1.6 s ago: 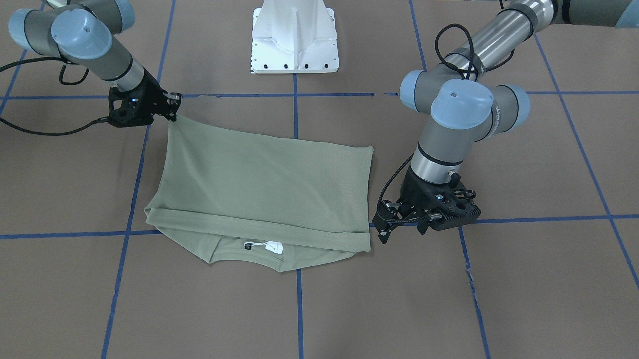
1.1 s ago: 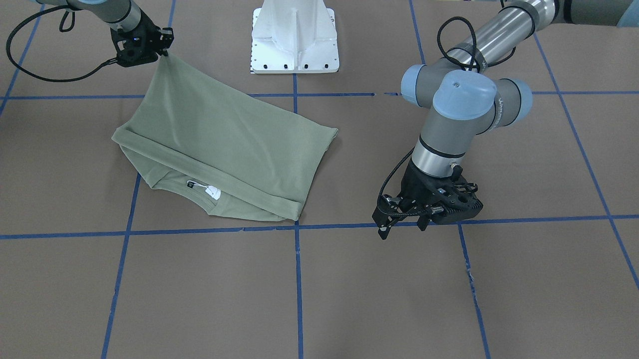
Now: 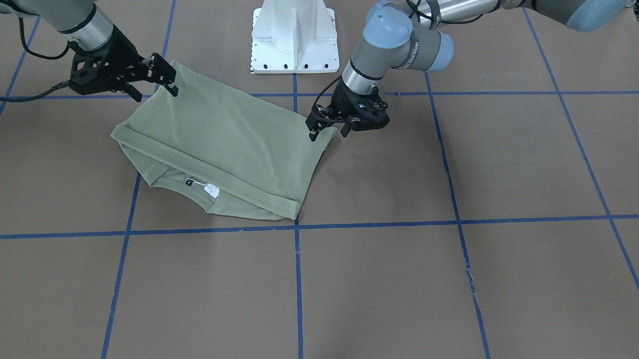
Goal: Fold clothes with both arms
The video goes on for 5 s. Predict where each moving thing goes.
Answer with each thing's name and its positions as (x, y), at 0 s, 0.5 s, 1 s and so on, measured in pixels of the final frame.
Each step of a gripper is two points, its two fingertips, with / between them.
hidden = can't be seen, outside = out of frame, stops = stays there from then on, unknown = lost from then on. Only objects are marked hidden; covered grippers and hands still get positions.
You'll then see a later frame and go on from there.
olive green T-shirt: (222, 149) (222, 149) (222, 149) (233, 153) (246, 158) (260, 164) (269, 180) (276, 199) (282, 212) stops
robot's left gripper: (341, 136)/(312, 139) (325, 115)/(299, 120) (334, 125)/(309, 132) (329, 130)/(312, 135) (325, 138)/(324, 138) (357, 172)/(356, 173) (367, 222)/(365, 223) (354, 268)/(353, 268) (340, 288)/(339, 288) (361, 293)/(331, 296) (382, 267)/(343, 267)
robot's right gripper: (176, 94)/(143, 100) (170, 103)/(136, 108) (170, 103)/(136, 108) (169, 103)/(135, 108) (169, 103)/(135, 108) (168, 103)/(135, 108) (168, 104)/(135, 109) (168, 105)/(135, 110) (169, 106)/(135, 111) (173, 112)/(139, 117) (186, 132)/(152, 135)

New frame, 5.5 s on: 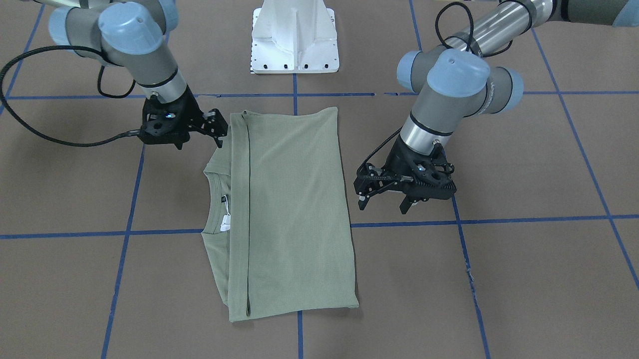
robot's left gripper: (399, 214)/(361, 210) (409, 194)/(372, 189) stops
robot's right gripper: (217, 145)/(181, 147) (247, 138)/(211, 142) (254, 126)/(221, 130) (249, 125)/(216, 130) (245, 124)/(213, 127) (234, 128)/(201, 131) (210, 128)/(176, 132) (232, 134)/(197, 141) (246, 146)/(212, 152) (243, 147)/(210, 153) (241, 147)/(208, 152)

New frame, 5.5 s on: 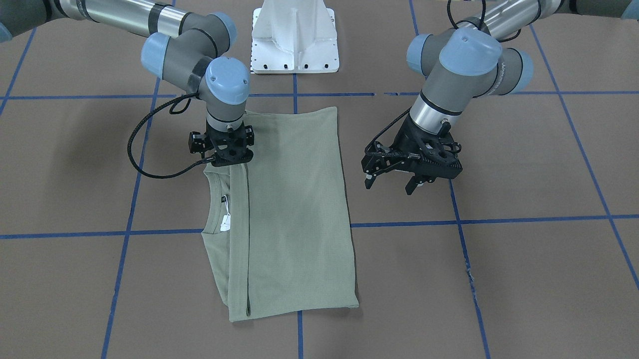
robot's right gripper: (237, 151)/(204, 156) (234, 156)/(200, 160) (231, 156)/(197, 160) (200, 159)/(164, 163) (193, 159)/(156, 163) (221, 189)/(183, 196) (236, 219)/(198, 228) (237, 222)/(200, 230) (231, 223)/(194, 231) (214, 231)/(175, 240) (192, 242)/(152, 250)

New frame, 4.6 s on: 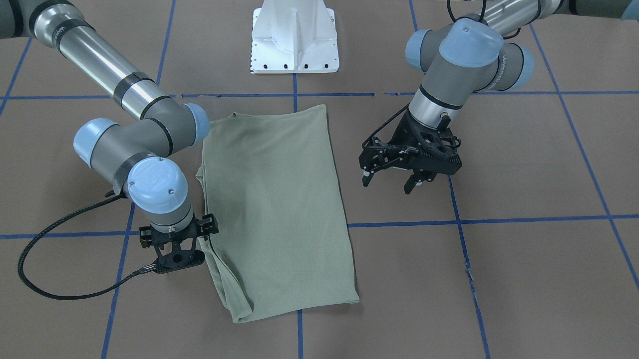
robot's left gripper: (404, 192)/(366, 185) (403, 192)/(365, 185) (405, 193)/(366, 186) (405, 193)/(366, 186) (405, 193)/(366, 186) (404, 193)/(366, 186) (404, 194)/(365, 187) (377, 164)/(343, 158) (336, 119)/(308, 119) (329, 106)/(302, 109) (332, 107)/(306, 112)
robot's right gripper: (204, 236)/(165, 244) (195, 245)/(154, 253) (226, 251)/(186, 261) (237, 260)/(198, 270) (235, 273)/(196, 283) (213, 289)/(172, 300) (202, 296)/(158, 308) (204, 261)/(162, 274) (192, 196)/(152, 204) (191, 152)/(150, 158) (193, 149)/(153, 155)

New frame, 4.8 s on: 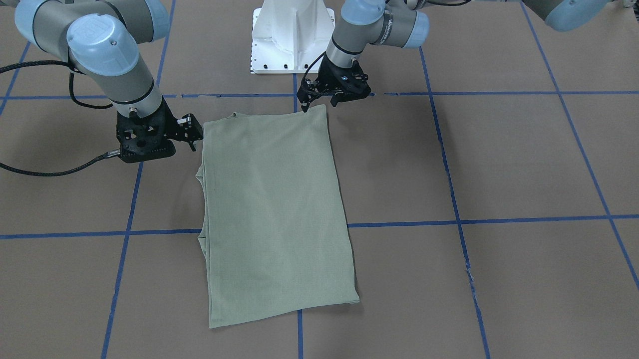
robot's left gripper: (331, 106)/(304, 110) (331, 109)/(306, 114) (327, 114)/(305, 118) (322, 116)/(303, 120) (315, 118)/(310, 119) (313, 115)/(313, 115) (315, 110)/(314, 110) (313, 107)/(312, 107) stops
robot's right gripper: (193, 148)/(153, 155) (193, 149)/(154, 155) (194, 149)/(154, 156) (193, 149)/(153, 156) (193, 149)/(153, 155) (207, 143)/(168, 145) (241, 121)/(207, 118) (252, 114)/(222, 105) (248, 121)/(219, 109) stops

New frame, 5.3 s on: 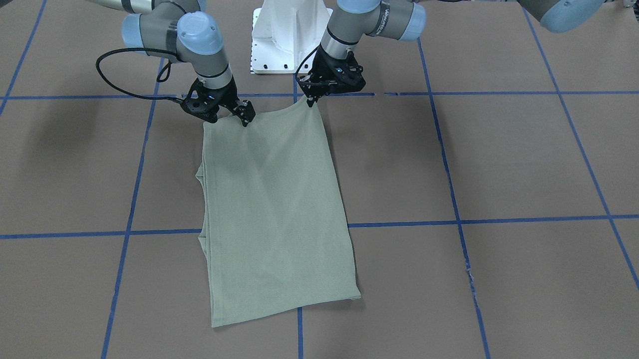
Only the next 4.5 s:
olive green T-shirt: (276, 215) (276, 214) (276, 213) (277, 212) (281, 189) (284, 170) (286, 162) (285, 183) (286, 191) (288, 197)
robot's left gripper: (310, 105)/(309, 105) (311, 105)/(310, 105) (311, 105)/(310, 105) (311, 105)/(311, 105) (315, 93)/(314, 93) (317, 63)/(317, 63) (322, 67)/(321, 67) (327, 119)/(326, 119) (335, 164)/(334, 164) (336, 180)/(335, 180)
robot's right gripper: (245, 124)/(218, 113) (242, 124)/(221, 115) (240, 120)/(231, 116) (242, 116)/(240, 115) (246, 105)/(245, 105) (255, 66)/(254, 66) (251, 76)/(249, 76) (251, 122)/(250, 122) (252, 178)/(250, 177) (255, 206)/(253, 206)

